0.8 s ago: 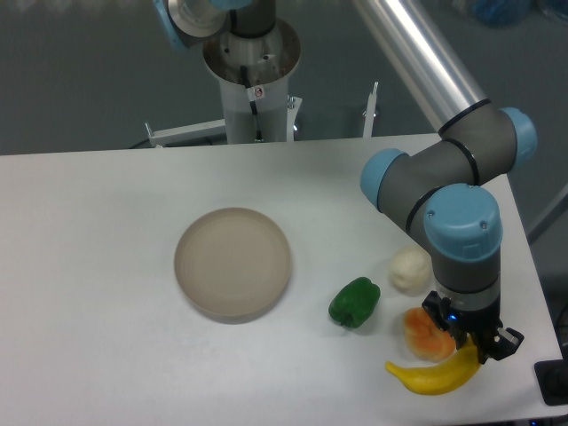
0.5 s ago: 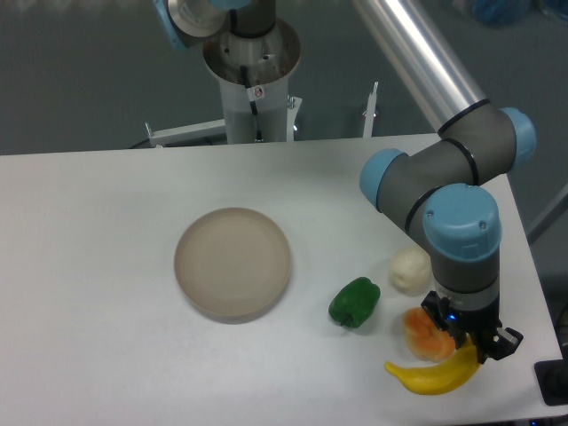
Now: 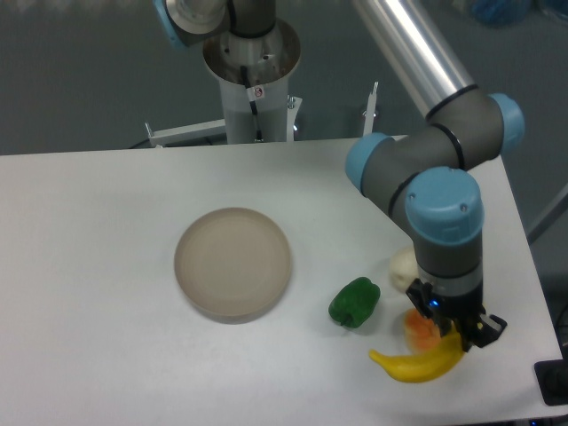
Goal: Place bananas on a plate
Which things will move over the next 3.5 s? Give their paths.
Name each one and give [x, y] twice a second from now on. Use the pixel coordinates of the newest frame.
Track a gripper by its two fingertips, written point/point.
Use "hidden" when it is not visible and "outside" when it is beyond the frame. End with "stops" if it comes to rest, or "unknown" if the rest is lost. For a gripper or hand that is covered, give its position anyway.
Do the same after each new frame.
yellow banana: [422, 363] [372, 309] [293, 275] [240, 275] [227, 282] stops
gripper: [469, 348]/[449, 337] [415, 291]/[397, 281] [329, 251]/[311, 244] [270, 251]/[254, 246] [258, 260]/[242, 255] [256, 260]/[240, 255] [256, 262]/[241, 256] [263, 264]/[236, 255]

